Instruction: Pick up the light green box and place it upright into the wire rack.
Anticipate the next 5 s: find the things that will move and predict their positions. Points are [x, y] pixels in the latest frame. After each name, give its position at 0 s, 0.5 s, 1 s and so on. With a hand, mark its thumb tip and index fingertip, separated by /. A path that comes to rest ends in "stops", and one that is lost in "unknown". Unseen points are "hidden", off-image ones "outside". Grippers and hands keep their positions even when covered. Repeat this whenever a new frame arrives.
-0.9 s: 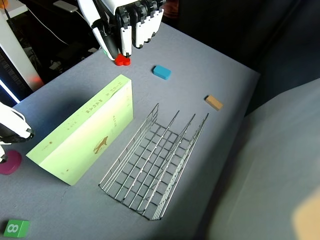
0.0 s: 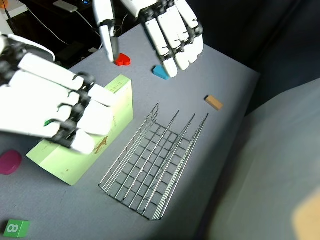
light green box: [87, 130] [87, 130] [87, 130] [87, 130] [87, 130] [82, 129] [76, 121] [85, 106] [105, 103] [125, 109] [134, 123]
left robot hand: [55, 113]/[114, 100] [69, 104]/[129, 100] [82, 95]/[143, 100] [82, 99]/[143, 105] [85, 99]/[138, 110] [84, 99]/[125, 110] [79, 90]/[117, 99] [83, 63]/[130, 70] [105, 56]/[158, 61] [124, 69]/[174, 74] [134, 90]/[177, 96]
right robot hand: [113, 61]/[173, 76] [131, 56]/[186, 68] [149, 50]/[199, 59] [151, 50]/[201, 59] [154, 51]/[203, 59] [155, 52]/[204, 59] stops

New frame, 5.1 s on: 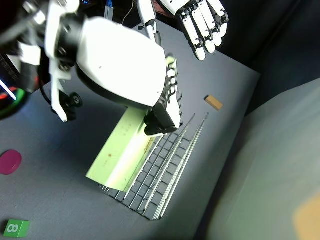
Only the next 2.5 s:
light green box: [135, 126] [137, 135] [137, 140] [137, 141] [139, 143] [139, 143]
left robot hand: [136, 94]/[178, 101] [138, 107]/[175, 115] [139, 113]/[174, 121] [139, 116]/[174, 123] [130, 116]/[177, 124] [105, 117]/[167, 120]
right robot hand: [158, 52]/[202, 60] [157, 52]/[202, 60] [156, 52]/[201, 60] [155, 52]/[200, 60] [147, 54]/[193, 65] [131, 62]/[178, 75]

